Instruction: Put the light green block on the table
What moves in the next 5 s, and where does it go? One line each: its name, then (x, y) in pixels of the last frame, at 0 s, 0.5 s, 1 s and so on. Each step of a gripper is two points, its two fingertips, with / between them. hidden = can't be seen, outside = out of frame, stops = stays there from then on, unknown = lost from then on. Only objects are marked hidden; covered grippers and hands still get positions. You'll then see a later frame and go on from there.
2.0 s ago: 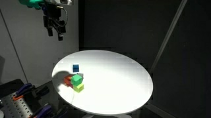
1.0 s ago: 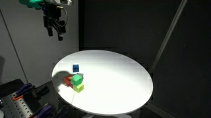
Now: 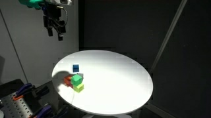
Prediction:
gripper: (60, 41)/(51, 37) (60, 41)/(51, 37) (64, 39)/(55, 35) (72, 41)/(63, 37) (76, 49)/(68, 45) (79, 56)/(71, 52) (81, 62)/(73, 57) (80, 62)/(73, 57) (81, 65)/(73, 60) (80, 71)/(72, 66) (80, 77)/(72, 72)

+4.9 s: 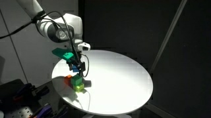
light green block: (76, 80) (76, 80) (76, 80) (76, 80) (76, 80) (76, 80) (77, 80) (77, 81) (77, 79) (80, 75) (84, 74)
gripper: (80, 76)/(71, 71) (81, 78)/(73, 74) (81, 79)/(73, 74) (81, 78)/(72, 74) (81, 80)/(72, 76) (82, 81)/(73, 77) (81, 82)/(74, 78) (80, 82)/(76, 79) (80, 81)/(75, 78) (83, 76)/(79, 73) (86, 73)/(82, 71)

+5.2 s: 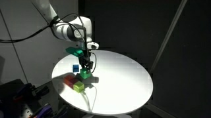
light green block: (85, 73) (88, 75) (88, 82) (90, 83) stops
gripper: (88, 74)/(84, 71) (91, 76)/(88, 73) (93, 77)/(87, 73) (93, 77)/(87, 72) (92, 76)/(85, 71) (85, 75)/(78, 70) (78, 73)/(71, 68) (75, 67)/(67, 62) (74, 59)/(67, 54) (76, 52)/(69, 47) (74, 46)/(66, 42)

